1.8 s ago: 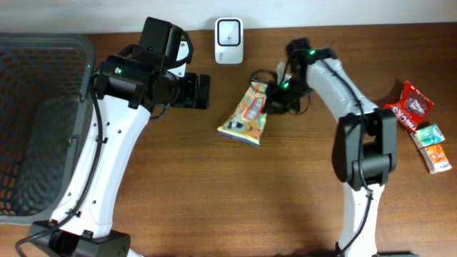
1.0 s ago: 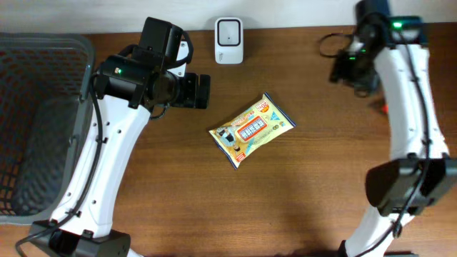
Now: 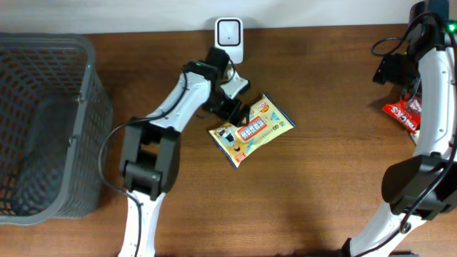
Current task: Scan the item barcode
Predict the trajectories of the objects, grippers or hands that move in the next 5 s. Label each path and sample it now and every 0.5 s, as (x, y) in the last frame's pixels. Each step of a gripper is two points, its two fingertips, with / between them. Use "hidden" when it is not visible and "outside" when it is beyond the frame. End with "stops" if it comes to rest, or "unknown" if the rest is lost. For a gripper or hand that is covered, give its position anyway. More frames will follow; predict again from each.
yellow snack bag: (252, 129) (259, 96) (265, 64) (232, 34) (257, 51) (283, 134) (278, 134) (297, 140) (349, 153) (402, 167) (416, 170)
small teal packet: (428, 136) (428, 136) (428, 136) (428, 136) (428, 136) (428, 136) (428, 136) (428, 136) hidden hidden (442, 137)
small orange packet: hidden hidden hidden hidden hidden hidden hidden (436, 158) hidden hidden (447, 162)
robot's left gripper: (223, 110)/(247, 121) (247, 138)/(247, 138) (247, 74)/(247, 74) (218, 41)/(218, 41) (245, 53)/(245, 53) (232, 95)/(267, 104) (185, 82)/(222, 84) stops
robot's right gripper: (383, 83)/(421, 96) (383, 83)/(421, 96) (383, 83)/(421, 96) (383, 83)/(421, 96) (383, 83)/(421, 96) (383, 83)/(421, 96) (291, 120)/(320, 127) (322, 107)/(322, 107) (454, 113)/(455, 114) (370, 134)/(395, 155) (324, 154)/(352, 168)

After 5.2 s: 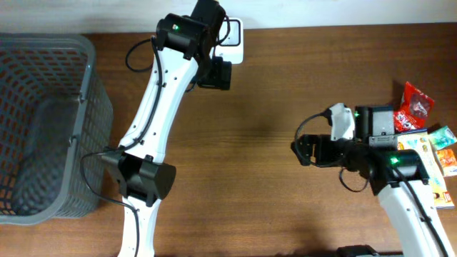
robot's left gripper: (185, 82)/(222, 85) (185, 82)/(222, 85) (185, 82)/(222, 85) (185, 82)/(222, 85) (185, 82)/(222, 85) (184, 85)/(222, 87) (186, 103)/(221, 110) (156, 152)/(192, 158) (130, 165)/(167, 165) (111, 166)/(150, 162) (109, 167)/(148, 162)
robot's right gripper: (293, 143)/(324, 143) (304, 154)/(338, 145) (314, 154)/(350, 146) (322, 155)/(359, 153) stops

